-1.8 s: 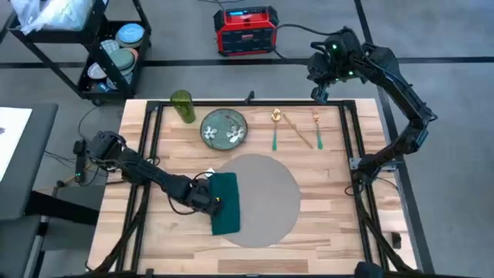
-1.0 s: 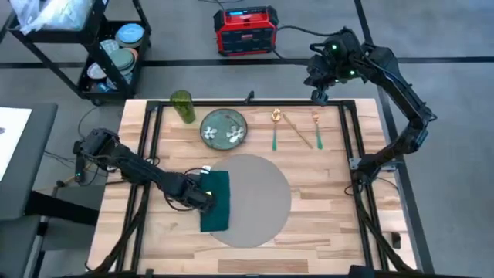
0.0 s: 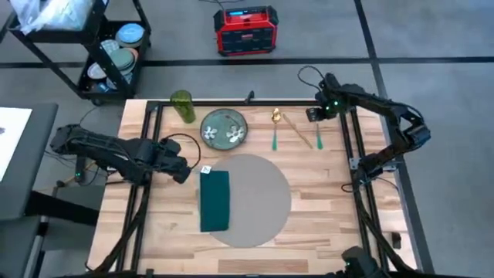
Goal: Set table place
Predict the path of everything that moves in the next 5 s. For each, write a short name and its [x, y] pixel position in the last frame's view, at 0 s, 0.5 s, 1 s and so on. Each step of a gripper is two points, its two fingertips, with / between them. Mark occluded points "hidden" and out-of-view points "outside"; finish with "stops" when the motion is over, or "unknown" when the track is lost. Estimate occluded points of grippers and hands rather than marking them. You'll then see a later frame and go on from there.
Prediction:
gold fork with green handle: [318, 130] [318, 130] [318, 131] [308, 145] [272, 172] [224, 192] [210, 198] [212, 196] [215, 198] stops
left gripper: [190, 172]/[183, 183] [192, 168]/[185, 180] [192, 166]/[184, 178] [192, 164]/[184, 177] [192, 163]/[184, 175] stops
right gripper: [306, 110]/[310, 121] [304, 116]/[307, 126] [302, 119]/[305, 129] [292, 133]/[297, 143] [262, 161]/[267, 171] [220, 183]/[224, 190] [209, 191]/[211, 197] [212, 190]/[213, 196] [214, 192]/[216, 198] [215, 190]/[217, 196] [214, 186]/[217, 199]

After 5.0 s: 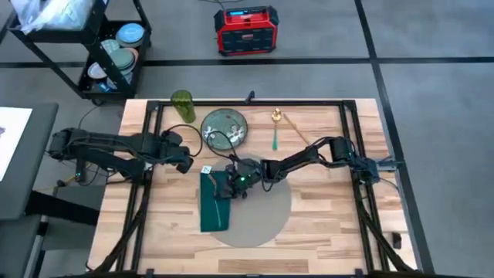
left gripper: [194, 160]/[186, 173] [196, 161]/[190, 175] [199, 147]/[195, 160] [202, 132]/[200, 145] [209, 125]/[207, 139] [212, 125]/[211, 136] [208, 119]/[208, 132] stops
right gripper: [214, 186]/[217, 199] [215, 180]/[221, 191] [229, 153]/[234, 164] [244, 125]/[248, 137] [247, 117]/[250, 129] [245, 117]/[249, 129] [247, 110]/[249, 120] [241, 111]/[246, 124] [241, 113]/[248, 127] stops

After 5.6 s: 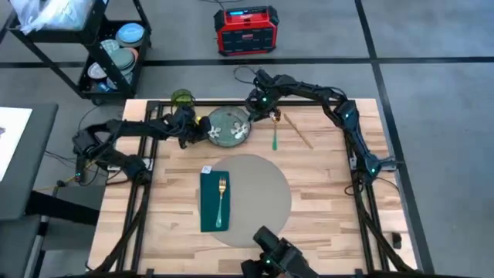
left gripper: [209, 119]/[210, 132] [210, 121]/[211, 135] [210, 121]/[211, 135] [207, 121]/[209, 134] [203, 120]/[206, 133] [199, 120]/[204, 132] [198, 119]/[203, 130] [199, 117]/[203, 129] [203, 114]/[206, 126] [214, 122]/[214, 133] [237, 129]/[232, 139]
right gripper: [246, 110]/[251, 121] [247, 102]/[257, 111] [247, 105]/[256, 114] [248, 106]/[256, 115] [248, 108]/[257, 117] [249, 110]/[258, 118] [245, 119]/[255, 126] [242, 128]/[253, 135] [243, 128]/[254, 134] [256, 113]/[268, 120] [267, 100]/[278, 108]

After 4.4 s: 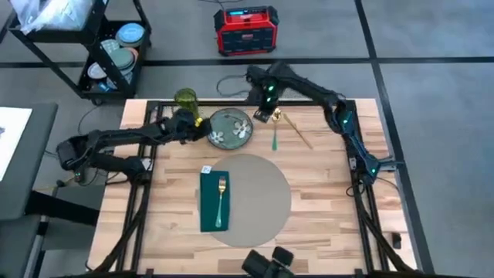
green floral plate: [229, 128] [229, 129] [230, 130] [232, 134] [238, 140] stops
left gripper: [210, 120]/[211, 132] [233, 128]/[229, 138] [247, 132]/[240, 141] [249, 136]/[242, 145] [261, 133]/[255, 142] [237, 118]/[231, 130] [234, 119]/[229, 131] [231, 120]/[228, 133] [228, 121]/[226, 134] [220, 123]/[218, 136] [224, 119]/[222, 132]
right gripper: [254, 116]/[266, 123] [265, 103]/[276, 110] [271, 96]/[282, 103] [273, 98]/[284, 104] [273, 96]/[285, 102] [275, 102]/[280, 112] [267, 110]/[273, 121] [260, 117]/[265, 129] [252, 125]/[258, 138] [250, 116]/[256, 132] [249, 116]/[256, 133]

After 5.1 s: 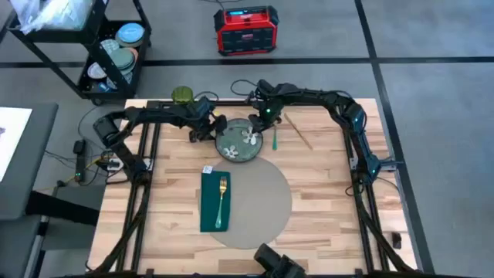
green floral plate: [239, 140] [240, 140] [242, 140] [238, 141] [236, 141] [237, 141] [240, 142] [243, 144] [247, 166] [251, 178] [251, 186]
left gripper: [225, 118]/[224, 130] [226, 117]/[225, 130] [227, 116]/[226, 129] [229, 117]/[227, 130] [227, 119]/[225, 132] [222, 121]/[220, 134] [224, 122]/[222, 135] [226, 124]/[224, 138] [230, 150]/[224, 163] [234, 166]/[227, 179] [236, 178]/[228, 190]
right gripper: [249, 117]/[255, 133] [259, 110]/[266, 125] [255, 117]/[262, 136] [251, 119]/[259, 138] [249, 120]/[257, 139] [249, 120]/[258, 139] [252, 121]/[261, 139] [254, 124]/[265, 140] [255, 150]/[269, 160] [258, 163]/[273, 171] [260, 173]/[274, 180]

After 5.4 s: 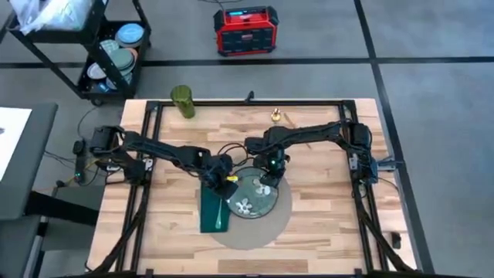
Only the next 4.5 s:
round gray placemat: [245, 203] [242, 198] [240, 199] [239, 199] [237, 196] [236, 195] [235, 195] stops
dark green folded napkin: [215, 202] [212, 198] [210, 198] [209, 196] [207, 193] [206, 193] [205, 193] [204, 193] [203, 194] [201, 197]
gold fork with green handle: [221, 202] [217, 199] [215, 199] [214, 197] [212, 194] [211, 194] [210, 194] [209, 194] stops
green floral plate: [252, 192] [251, 188] [250, 190] [249, 189] [249, 186] [247, 185] [246, 185] [245, 184] [243, 184] [240, 182]
left gripper: [237, 187]/[228, 198] [237, 186]/[228, 197] [234, 189]/[226, 198] [230, 192]/[222, 201] [229, 191]/[221, 199] [225, 188]/[216, 196] [221, 185]/[212, 192] [217, 182]/[207, 189] [197, 171]/[190, 182] [194, 173]/[188, 185]

